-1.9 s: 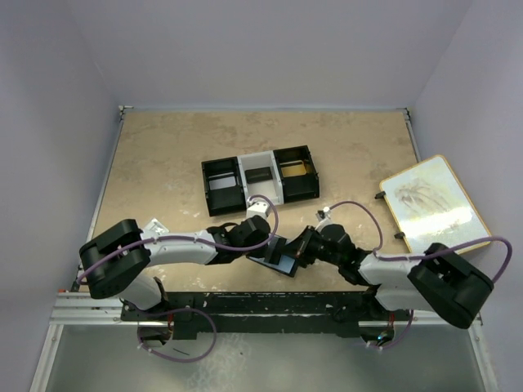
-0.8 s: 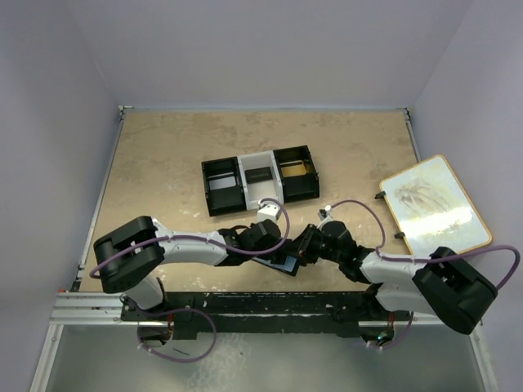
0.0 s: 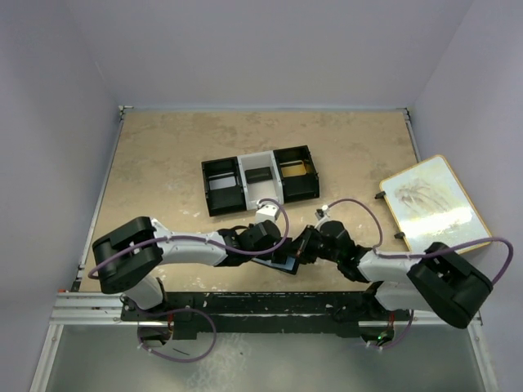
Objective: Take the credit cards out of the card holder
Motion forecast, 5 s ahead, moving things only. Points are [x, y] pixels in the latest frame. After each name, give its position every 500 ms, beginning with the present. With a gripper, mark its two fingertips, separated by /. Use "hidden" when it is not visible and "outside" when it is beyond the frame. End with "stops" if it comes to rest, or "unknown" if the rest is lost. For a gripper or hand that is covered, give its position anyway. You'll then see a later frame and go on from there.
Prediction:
black credit card: [281, 251] [287, 245] [292, 230] [286, 216] [275, 197] [263, 181] [257, 179] hidden hidden hidden hidden
left gripper: [278, 257]/[281, 250] [265, 256]/[268, 249] [250, 235]/[254, 220] [189, 208]/[219, 199] [145, 191]/[193, 187] [141, 189]/[189, 183] stops
right gripper: [288, 249]/[289, 252] [295, 244]/[295, 248] [296, 231]/[297, 235] [290, 218]/[290, 221] [279, 200]/[280, 203] [266, 183]/[267, 186] [257, 178]/[258, 181] stops

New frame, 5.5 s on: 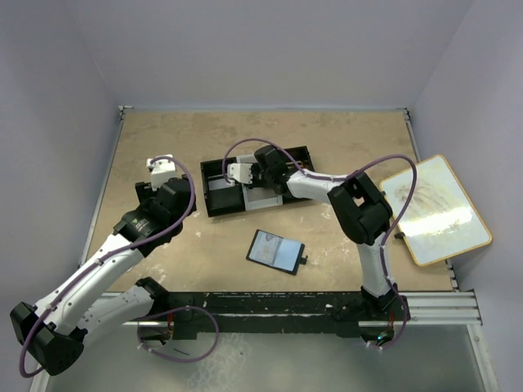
black card holder with clear sleeves: [275, 252] [275, 252] [275, 252] [275, 252] [275, 252] [273, 251] [269, 249] stops
left gripper: [140, 188]/[188, 180] [141, 187]/[189, 180] [141, 187]/[190, 180] [141, 187]/[190, 180] [141, 187]/[190, 180] [142, 187]/[190, 180] [142, 187]/[190, 180] [206, 213]/[200, 189] [243, 237]/[224, 211] [252, 251]/[230, 226] [256, 253]/[237, 230]
right gripper: [254, 176]/[256, 182] [254, 172]/[256, 180] [265, 147]/[272, 168] [259, 207]/[266, 221] [252, 238]/[259, 249] [248, 237]/[255, 248] [253, 234]/[257, 246] [256, 231]/[254, 244] [258, 230]/[253, 241] stops

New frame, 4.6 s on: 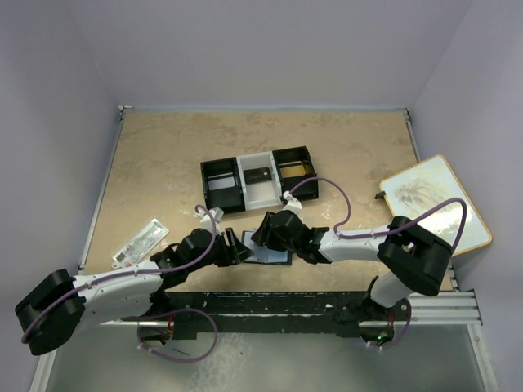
left gripper: [253, 254]/[231, 229] [257, 252]/[238, 230] [265, 249]/[247, 227] [279, 249]/[261, 225] [288, 253]/[271, 229] [268, 239]/[247, 217] [251, 245]/[237, 220] [246, 251]/[238, 224] [253, 253]/[247, 231] [258, 254]/[256, 237] [256, 256]/[256, 243]
right gripper: [258, 229]/[253, 241] [261, 228]/[255, 241] [268, 220]/[259, 239] [287, 206]/[272, 231] [308, 206]/[286, 229] [300, 213]/[276, 235] [282, 214]/[262, 239] [279, 215]/[259, 240] [283, 223]/[264, 243] [281, 235]/[267, 247] [275, 243]/[267, 249]

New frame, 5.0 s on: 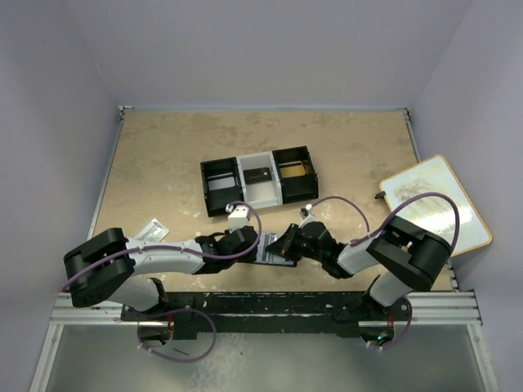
right gripper: [275, 243]/[266, 249] [276, 243]/[269, 249] [277, 243]/[272, 248] [278, 243]/[274, 248] [278, 243]/[276, 248] [282, 244]/[280, 248] [280, 244]/[278, 248] [278, 243]/[276, 248] [276, 242]/[274, 247] [277, 241]/[276, 246] [280, 241]/[279, 246]

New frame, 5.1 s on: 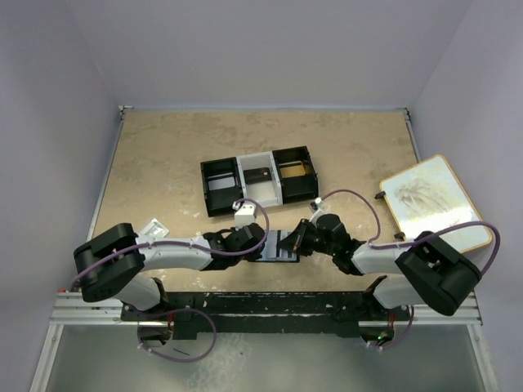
silver credit card with black stripe: [272, 244] [272, 244] [273, 244] [279, 239] [286, 230] [282, 219] [258, 195] [228, 168] hidden hidden hidden
left gripper: [261, 255]/[261, 246] [269, 252]/[270, 244] [274, 251]/[276, 243] [266, 250]/[268, 241] [244, 240]/[248, 221] [173, 196]/[208, 186] [129, 187]/[178, 175] [105, 195]/[154, 171] [99, 197]/[149, 171] [96, 199]/[145, 172] [91, 202]/[138, 172]
right gripper: [280, 241]/[279, 246] [280, 241]/[279, 246] [280, 240]/[279, 245] [283, 236]/[282, 240] [288, 229]/[288, 232] [284, 219]/[284, 222] [260, 195]/[261, 199] [233, 168]/[234, 172] [227, 171]/[228, 175] [222, 176]/[223, 180] [217, 180]/[218, 184]

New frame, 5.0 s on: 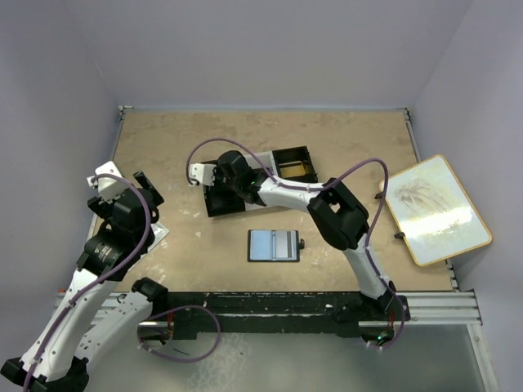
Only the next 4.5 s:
right gripper: [217, 180]/[218, 184] [217, 182]/[219, 187] [218, 184]/[220, 188] [218, 182]/[220, 188] [219, 181]/[221, 189] [209, 173]/[221, 188] [212, 179]/[222, 194] stops

